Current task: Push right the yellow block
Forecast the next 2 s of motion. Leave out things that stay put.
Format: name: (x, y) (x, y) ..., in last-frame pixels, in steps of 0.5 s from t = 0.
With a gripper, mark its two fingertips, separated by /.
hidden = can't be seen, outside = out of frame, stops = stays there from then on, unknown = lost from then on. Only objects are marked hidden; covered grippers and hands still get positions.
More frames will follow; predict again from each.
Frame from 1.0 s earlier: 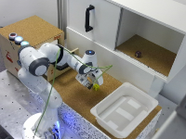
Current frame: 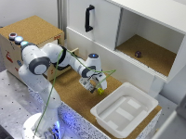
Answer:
yellow block: (100, 91) (102, 93) (104, 94) stops
gripper: (99, 86)/(99, 86) (101, 88)/(101, 88) (102, 89)/(102, 89) (103, 85)/(103, 85) (104, 86)/(99, 81)

